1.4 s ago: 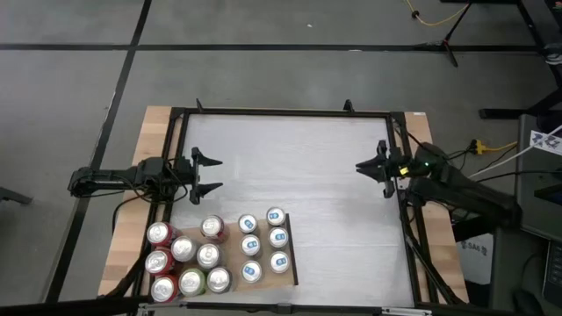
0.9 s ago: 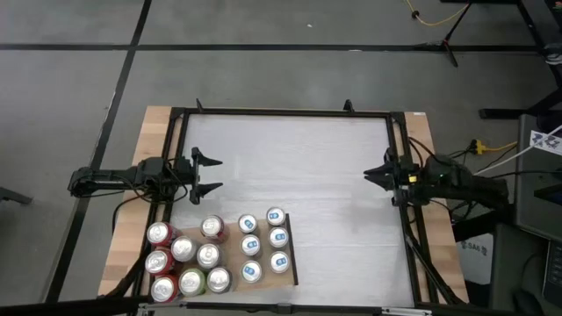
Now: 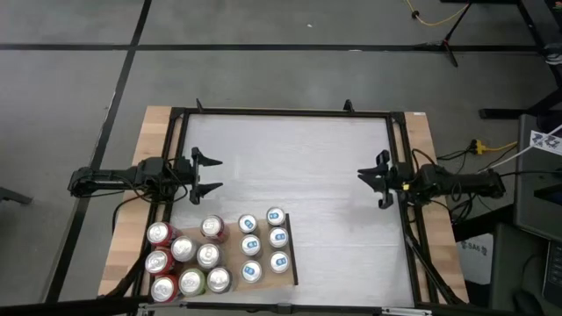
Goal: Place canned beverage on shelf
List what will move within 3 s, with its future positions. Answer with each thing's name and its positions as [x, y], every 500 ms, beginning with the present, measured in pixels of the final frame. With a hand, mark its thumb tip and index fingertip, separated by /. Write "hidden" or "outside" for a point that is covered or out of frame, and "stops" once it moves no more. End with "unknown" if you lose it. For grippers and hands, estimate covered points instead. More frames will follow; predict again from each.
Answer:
human hand: outside outside outside outside outside [520, 311]/[543, 298] [525, 299]/[543, 303]

